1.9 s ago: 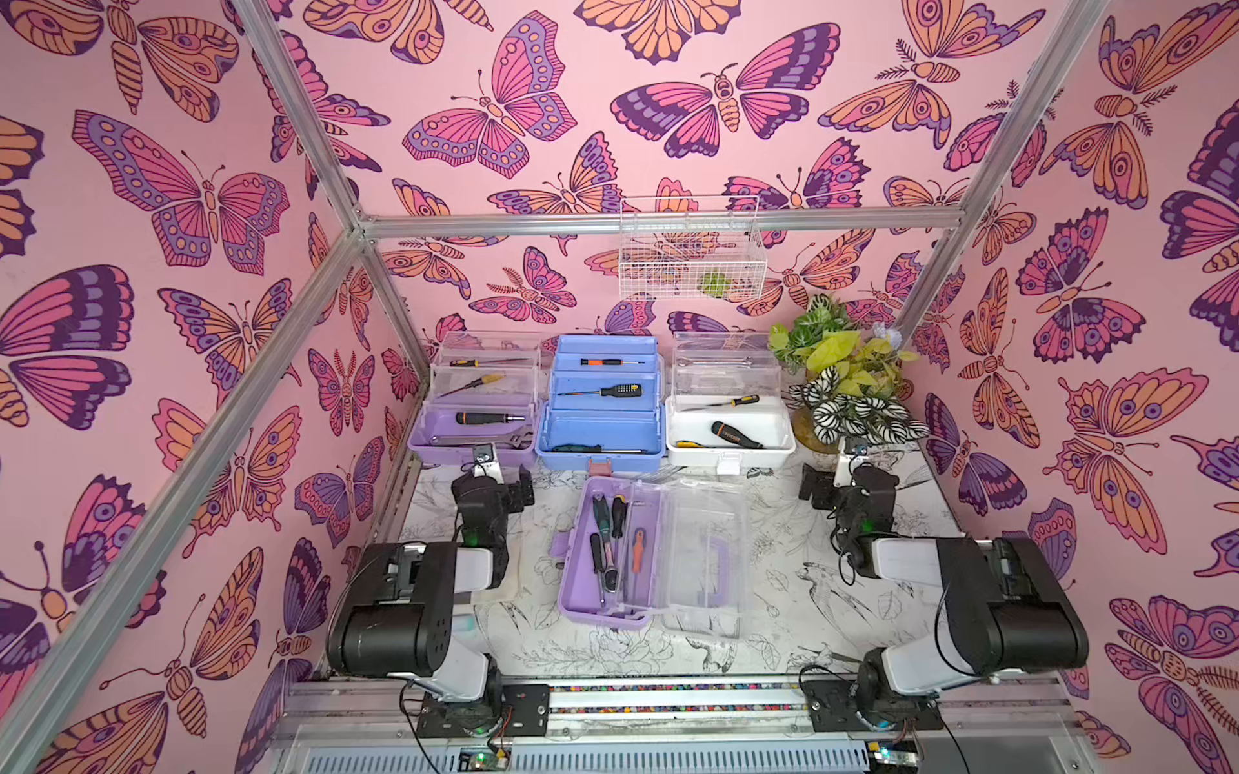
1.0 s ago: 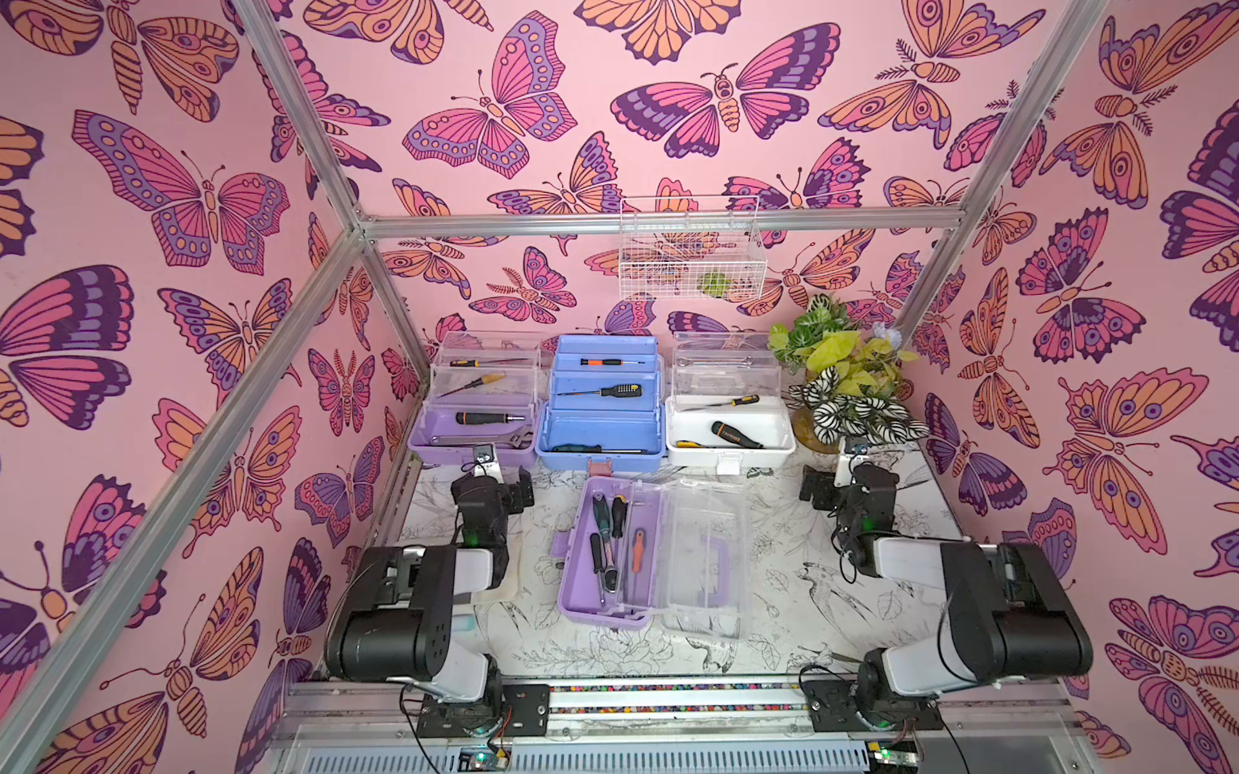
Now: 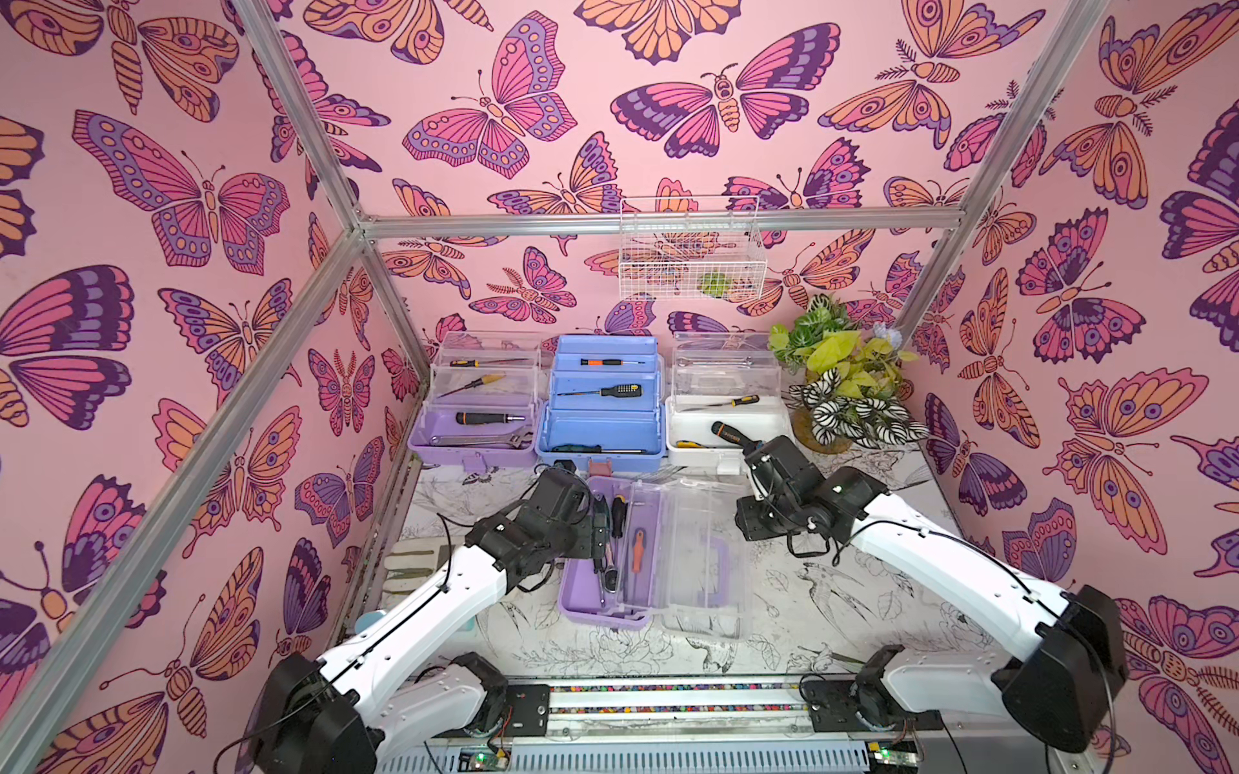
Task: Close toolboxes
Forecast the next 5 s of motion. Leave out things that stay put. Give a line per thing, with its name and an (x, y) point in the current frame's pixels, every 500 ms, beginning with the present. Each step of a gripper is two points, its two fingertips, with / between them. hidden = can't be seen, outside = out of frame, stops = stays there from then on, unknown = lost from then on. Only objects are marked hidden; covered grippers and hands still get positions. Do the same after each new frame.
purple toolbox with clear lid: (650, 553) (666, 575) (660, 596) (645, 592) (645, 592) (647, 592) (646, 592) (640, 589) (632, 564) (637, 557) (643, 555)
left gripper: (602, 515)/(600, 553) (599, 506)/(599, 544) (598, 491)/(596, 530) (592, 490)/(592, 528) (589, 503)/(592, 540) (591, 522)/(596, 555) (591, 520)/(596, 553) (590, 520)/(596, 554) (586, 528)/(592, 562) (594, 523)/(597, 560) (590, 500)/(592, 541)
right gripper: (740, 503)/(747, 538) (740, 509)/(749, 544) (709, 501)/(728, 532) (703, 476)/(720, 511) (736, 530)/(740, 569) (697, 476)/(697, 511) (745, 510)/(745, 547) (724, 519)/(723, 557) (686, 458)/(692, 493) (713, 485)/(720, 521) (721, 545)/(730, 583)

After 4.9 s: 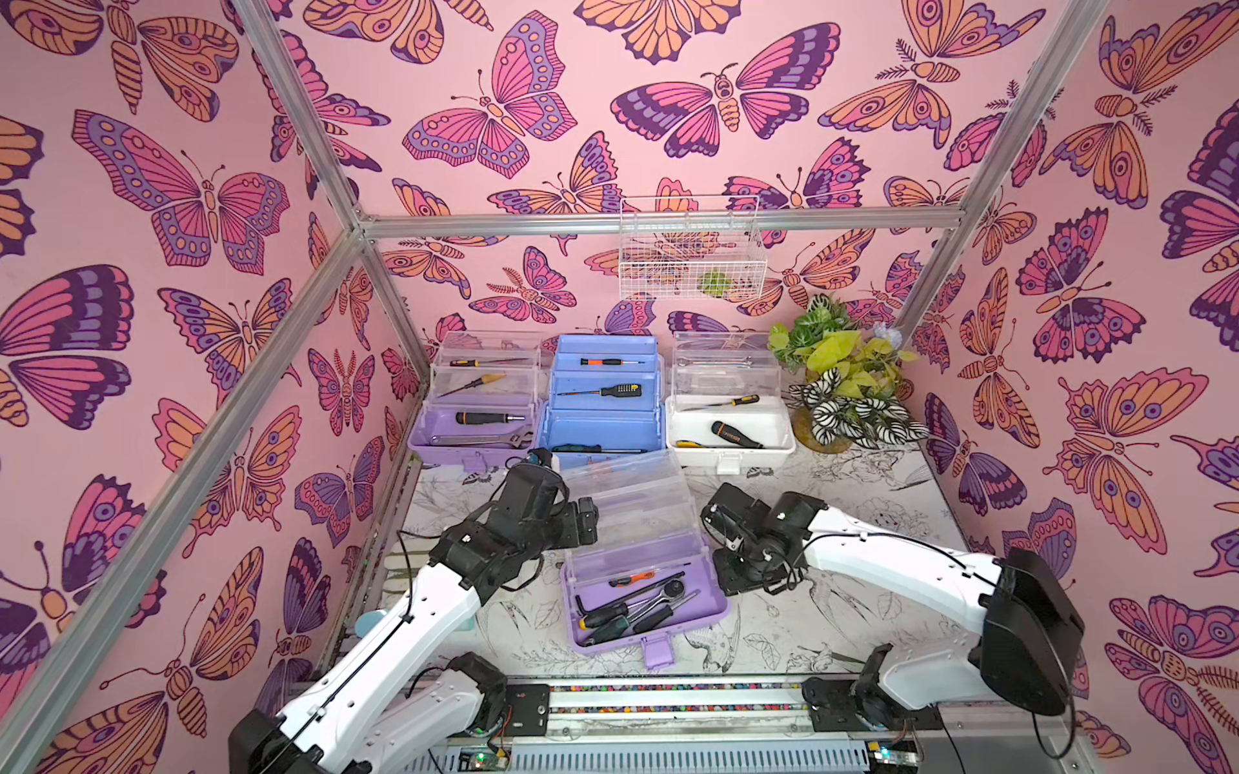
purple toolbox with clear lid: (637, 557) (669, 548) (691, 542) (689, 542) (687, 547) (685, 561) (683, 570) (683, 565) (683, 565) (680, 563) (671, 563)
left gripper: (591, 501)/(592, 542) (588, 497)/(589, 537) (591, 491)/(589, 532) (581, 490)/(581, 531) (574, 491)/(576, 531) (573, 493)/(573, 533) (572, 500)/(573, 539) (579, 519)/(583, 555) stops
right gripper: (716, 553)/(726, 592) (740, 512)/(748, 548) (774, 505)/(778, 544) (763, 515)/(767, 551) (754, 518)/(758, 553) (748, 512)/(752, 547) (742, 504)/(747, 539) (752, 488)/(752, 523) (764, 490)/(759, 526) (779, 495)/(766, 530) (767, 498)/(753, 532)

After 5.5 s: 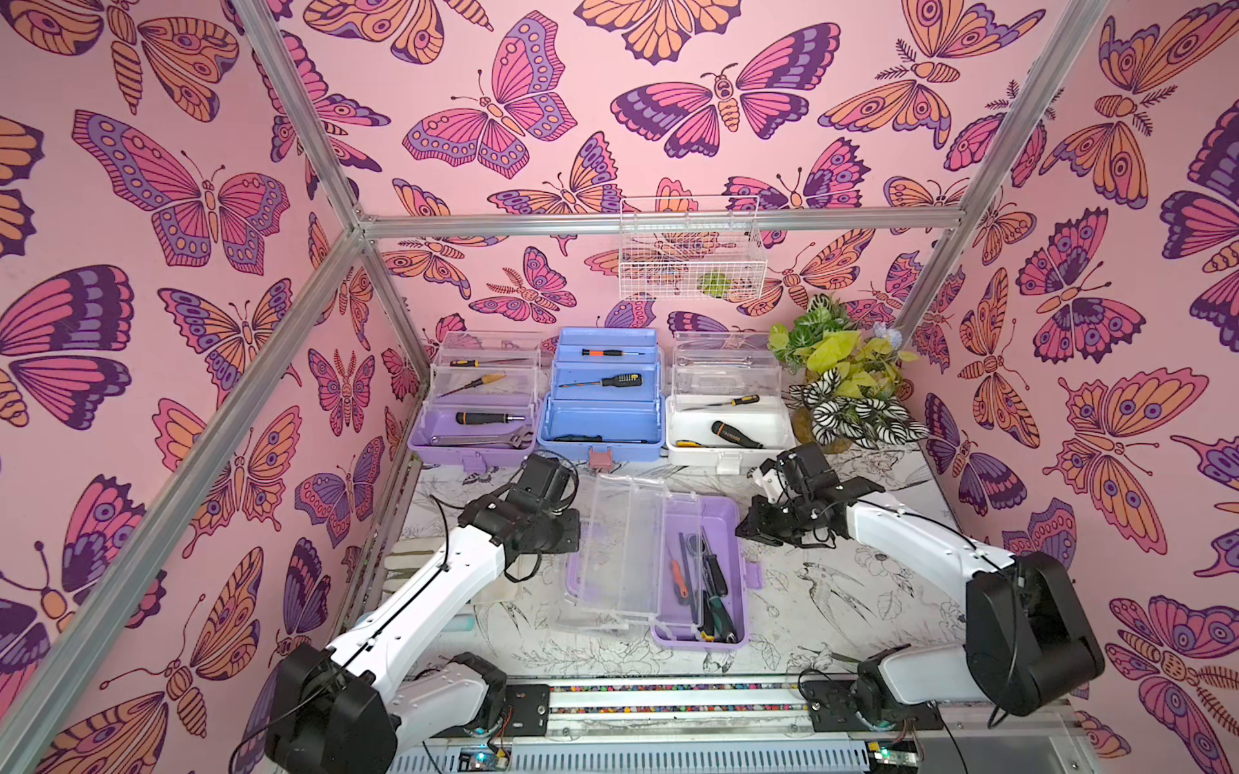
purple toolbox with clear lid: (662, 563) (655, 560) (648, 558) (650, 559) (655, 562) (660, 563) (648, 562) (636, 558) stops
left gripper: (575, 513)/(575, 548) (580, 508)/(576, 544) (585, 504)/(577, 541) (640, 502)/(629, 539) (690, 501)/(679, 539) (673, 507)/(666, 548) (655, 511)/(650, 549) (637, 510)/(633, 545) (625, 506)/(619, 537) (628, 504)/(623, 536) (637, 502)/(635, 536)
right gripper: (753, 501)/(738, 534) (734, 498)/(724, 531) (714, 494)/(711, 529) (715, 494)/(706, 528) (724, 496)/(707, 528) (745, 498)/(728, 529) (749, 504)/(728, 535) (747, 514)/(722, 545) (728, 529)/(703, 558) stops

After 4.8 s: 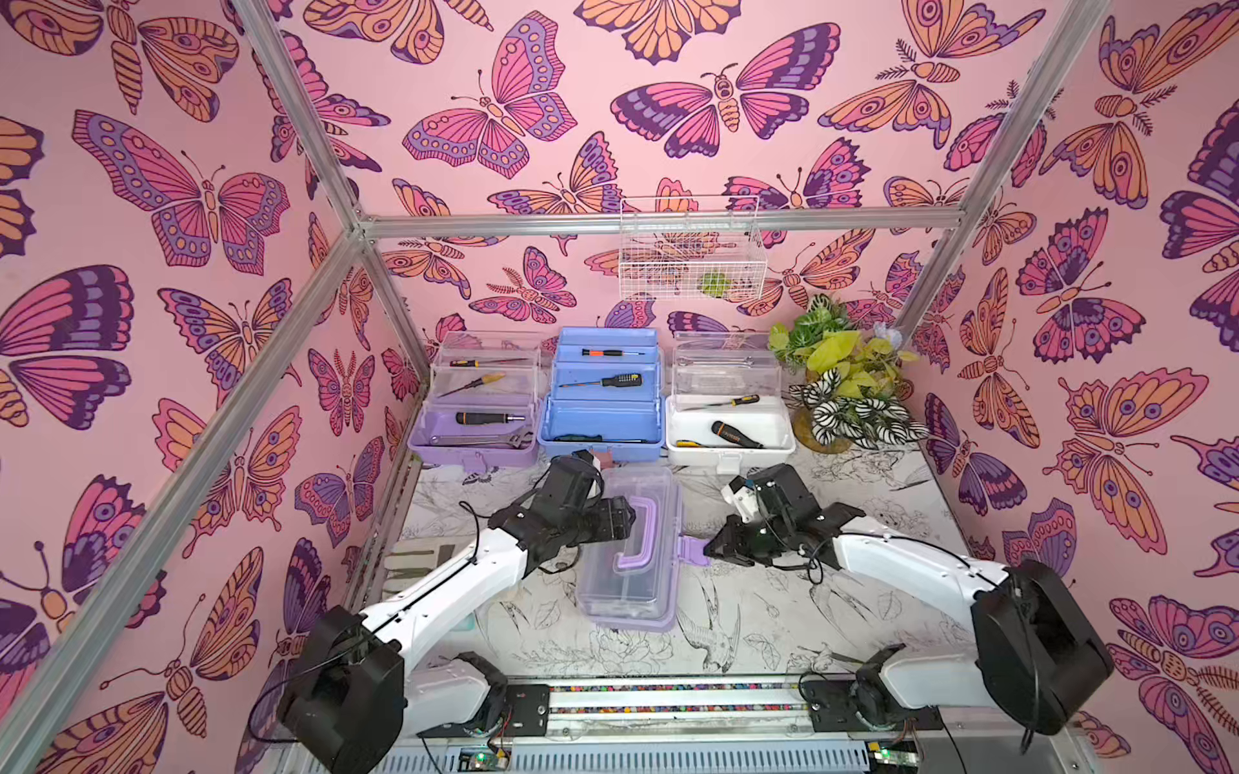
purple toolbox with clear lid: (631, 550) (638, 553) (639, 553) (639, 553) (639, 553) (639, 553) (638, 553) (635, 552) (627, 548) (621, 547) (591, 536)
left gripper: (631, 503)/(627, 536) (646, 501)/(646, 536) (649, 501)/(649, 536) (650, 501)/(650, 536) (650, 501)/(650, 536) (650, 501)/(650, 536) (650, 501)/(650, 537) (647, 500)/(646, 537) (638, 498)/(636, 534) (631, 496)/(629, 535) (597, 480)/(596, 518)
right gripper: (726, 524)/(705, 551) (719, 523)/(696, 550) (716, 522)/(693, 549) (714, 521)/(691, 548) (714, 522)/(693, 549) (708, 522)/(687, 551) (704, 526)/(683, 554) (700, 533)/(678, 560) (692, 540)/(667, 567) (701, 520)/(680, 543) (701, 477)/(692, 504)

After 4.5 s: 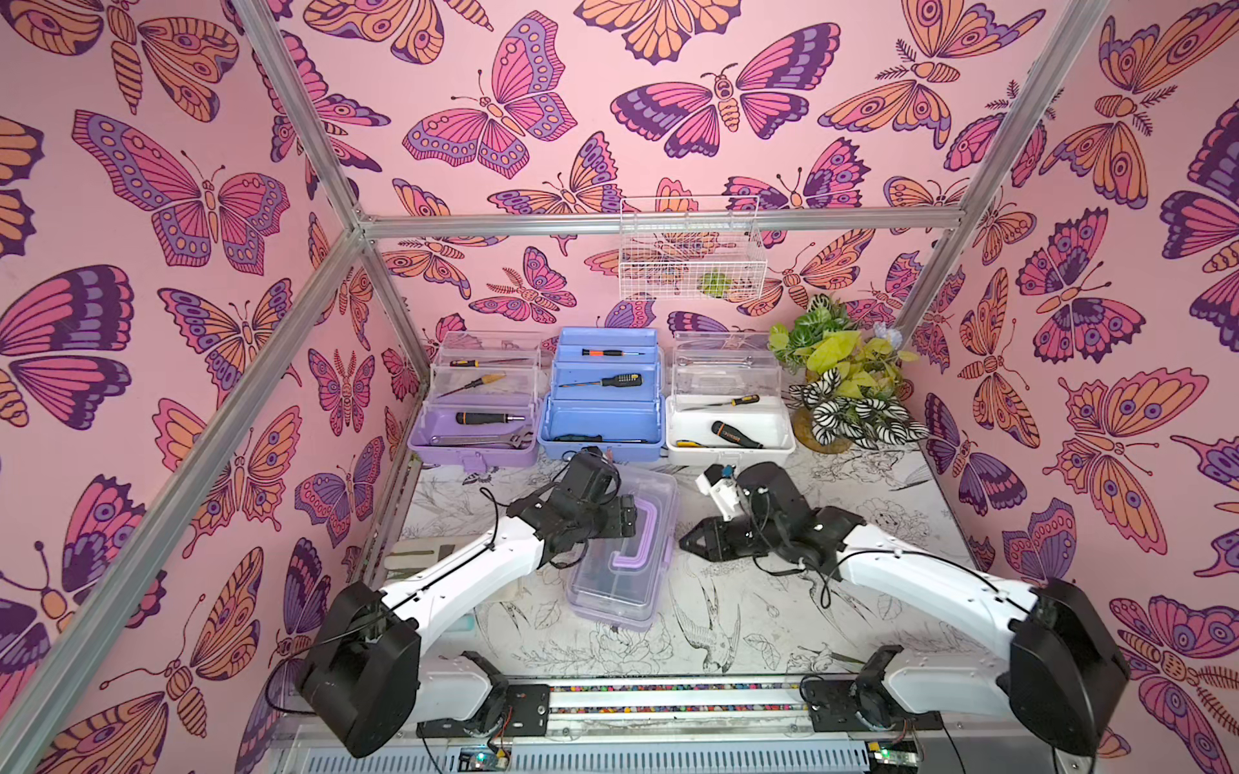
purple toolbox with clear lid: (623, 548) (593, 536) (563, 525) stops
white toolbox with clear lid: (728, 408) (728, 408) (728, 408) (734, 424) (740, 441) (751, 472) (755, 478) (751, 484) (733, 516) (736, 523) (727, 526)
left gripper: (633, 497)/(631, 536) (599, 481)/(598, 519) (566, 465)/(566, 502) (587, 478)/(584, 515) (612, 492)/(606, 531) (624, 495)/(619, 536) (627, 488)/(623, 530) (626, 489)/(622, 531) (627, 477)/(623, 518) (631, 483)/(630, 521) (635, 489)/(635, 523)
right gripper: (701, 522)/(679, 546) (701, 479)/(692, 506) (701, 436)/(704, 467) (705, 452)/(710, 483) (709, 472)/(716, 503) (737, 501)/(741, 534) (794, 501)/(786, 532) (784, 504)/(779, 536) (793, 510)/(793, 543) (799, 503)/(799, 537) (796, 499)/(796, 534)

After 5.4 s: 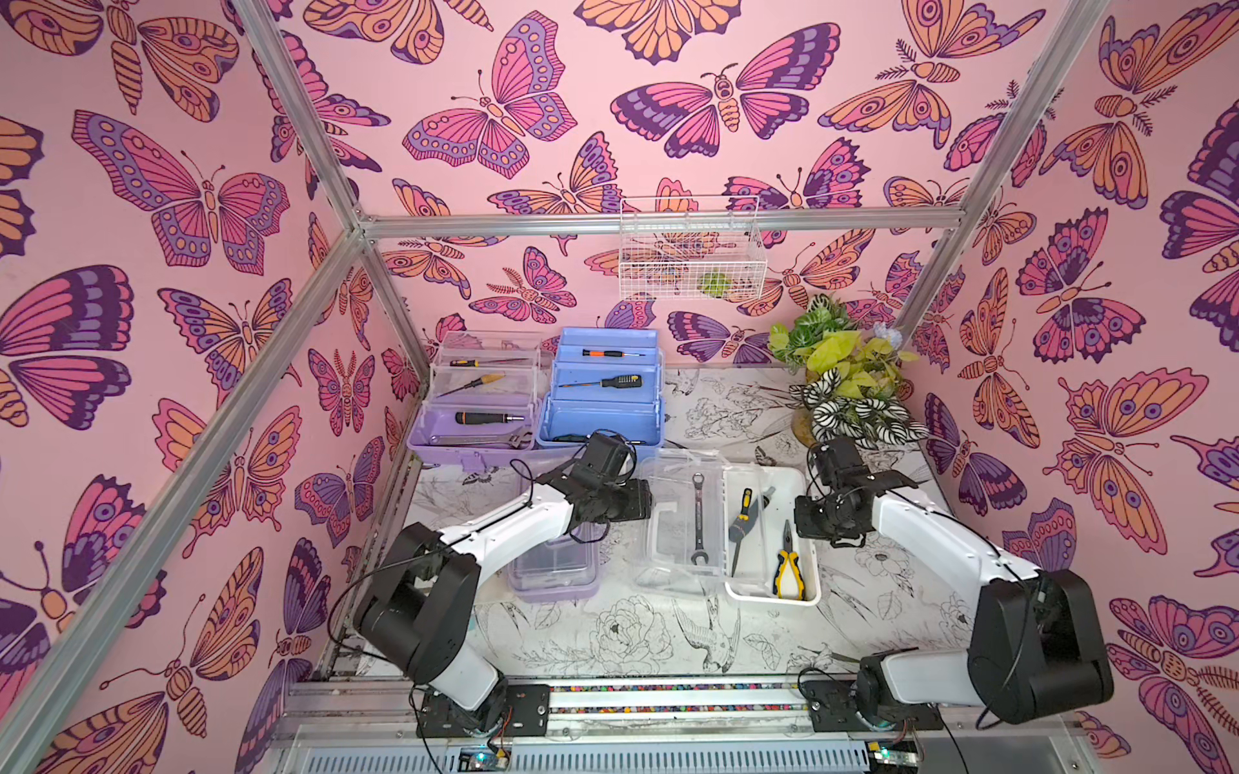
white toolbox with clear lid: (732, 526) (726, 528) (703, 529) (666, 530) (659, 532) (664, 532) (667, 534) (669, 536) (670, 536) (662, 535) (651, 531)
left gripper: (647, 484)/(647, 517) (641, 496)/(639, 530) (635, 493)/(629, 526) (623, 493)/(610, 526) (656, 486)/(643, 523) (695, 486)/(683, 524) (701, 485)/(690, 526) (686, 492)/(676, 532) (685, 502)/(680, 540) (669, 492)/(667, 530) (654, 487)/(650, 521)
right gripper: (798, 499)/(798, 534) (795, 499)/(797, 534) (766, 500)/(767, 535) (720, 501)/(720, 536) (710, 497)/(706, 531) (725, 497)/(712, 526) (733, 500)/(714, 527) (741, 503)/(723, 530) (756, 505)/(740, 530) (755, 509)/(737, 536) (738, 519)/(716, 544)

